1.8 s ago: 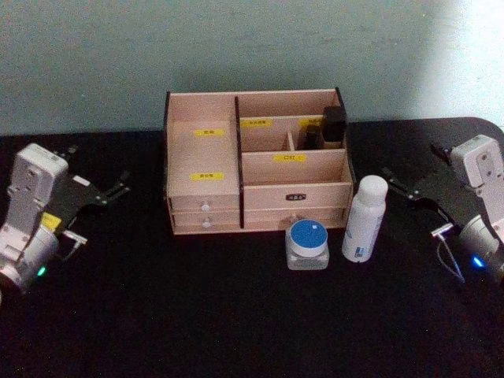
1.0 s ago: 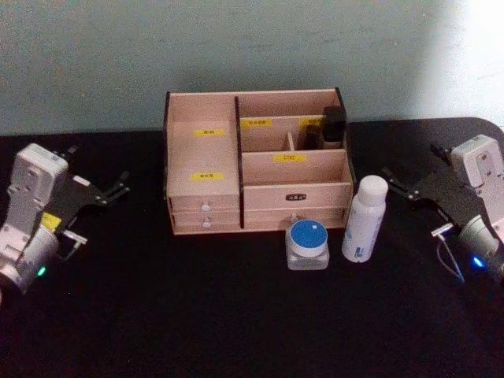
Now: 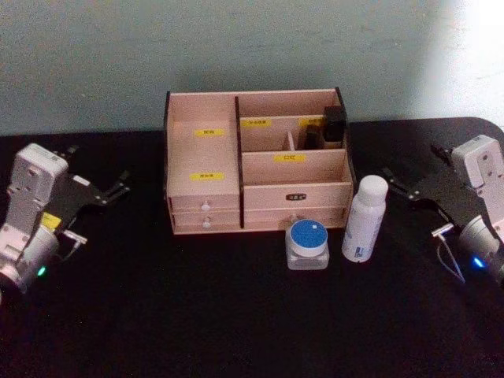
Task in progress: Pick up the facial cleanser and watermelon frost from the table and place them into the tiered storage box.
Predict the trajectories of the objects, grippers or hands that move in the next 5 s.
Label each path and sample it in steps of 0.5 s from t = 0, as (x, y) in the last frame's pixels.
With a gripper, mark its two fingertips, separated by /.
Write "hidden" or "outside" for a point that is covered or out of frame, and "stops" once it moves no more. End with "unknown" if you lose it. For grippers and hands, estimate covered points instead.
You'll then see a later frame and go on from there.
white spray bottle: (365, 219) (365, 219) (365, 219) (365, 219) (365, 219) (365, 218) (368, 215) (370, 212) (361, 181) (332, 137) (312, 120)
robot's right gripper: (388, 170)/(434, 144) (397, 188)/(443, 162) (395, 226)/(437, 195) (365, 232)/(405, 204) (348, 221)/(387, 195) (346, 219)/(386, 194) (353, 214)/(378, 198) (358, 209)/(382, 194) (351, 176)/(375, 158) (319, 133)/(342, 116) (288, 104)/(310, 88)

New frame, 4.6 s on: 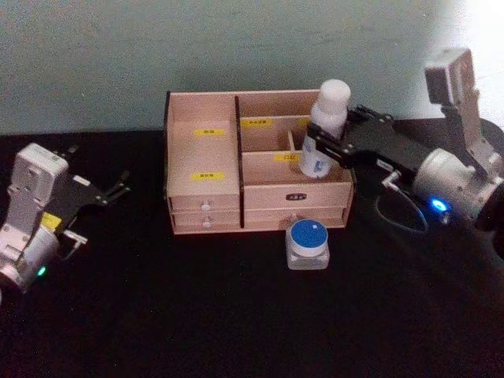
white spray bottle: (325, 128) (308, 119) (291, 109) (276, 104) (274, 122) (274, 131) stops
robot's right gripper: (311, 121)/(334, 104) (284, 101)/(305, 85) (271, 91)/(292, 76) (264, 99)/(285, 85) (262, 118)/(282, 104) (263, 127)/(283, 113) (263, 127)/(284, 114) (258, 133)/(291, 111) (257, 125)/(292, 101) (274, 140)/(309, 112) (295, 204)/(327, 169)

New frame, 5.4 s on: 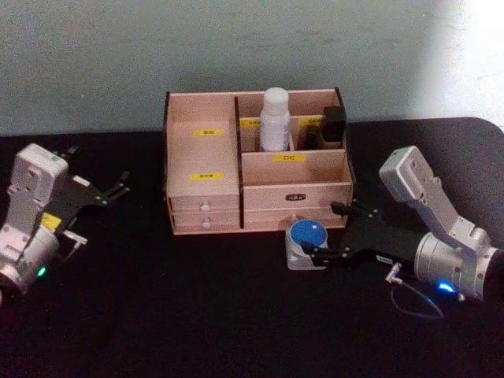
clear jar with blue lid: (307, 246) (307, 246) (307, 246) (307, 246) (307, 246) (308, 245) (308, 244) (303, 230) (285, 195) (260, 157) (233, 137)
robot's right gripper: (305, 243)/(334, 205) (303, 255)/(330, 218) (297, 250)/(325, 215) (291, 247)/(320, 215) (290, 246)/(319, 214) (292, 243)/(316, 216) (294, 241)/(314, 218) (291, 229)/(312, 205) (274, 190)/(296, 165) (246, 149)/(267, 124) (217, 132)/(238, 108)

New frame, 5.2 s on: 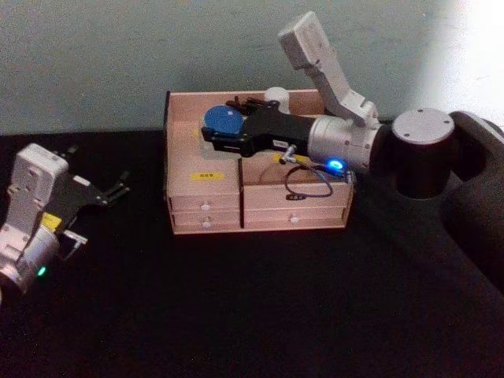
clear jar with blue lid: (222, 132) (214, 137) (212, 146) (211, 151) stops
robot's right gripper: (206, 129)/(228, 105) (197, 133)/(218, 112) (196, 144)/(217, 123) (197, 145)/(218, 124) (193, 148)/(223, 119) (194, 149)/(224, 120) (196, 135)/(228, 105) (229, 105)/(265, 78) (285, 95)/(326, 71) (341, 133)/(386, 112) (378, 162)/(426, 148)

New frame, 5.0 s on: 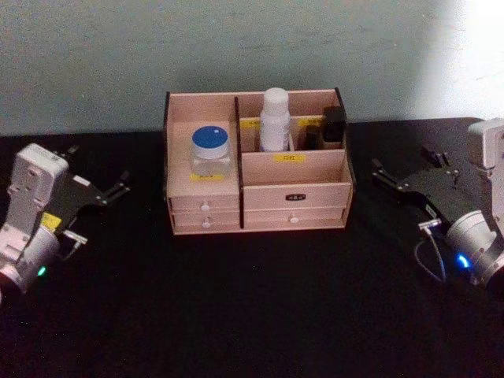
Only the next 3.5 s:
robot's right gripper: (378, 162)/(426, 148) (374, 180)/(421, 168) stops

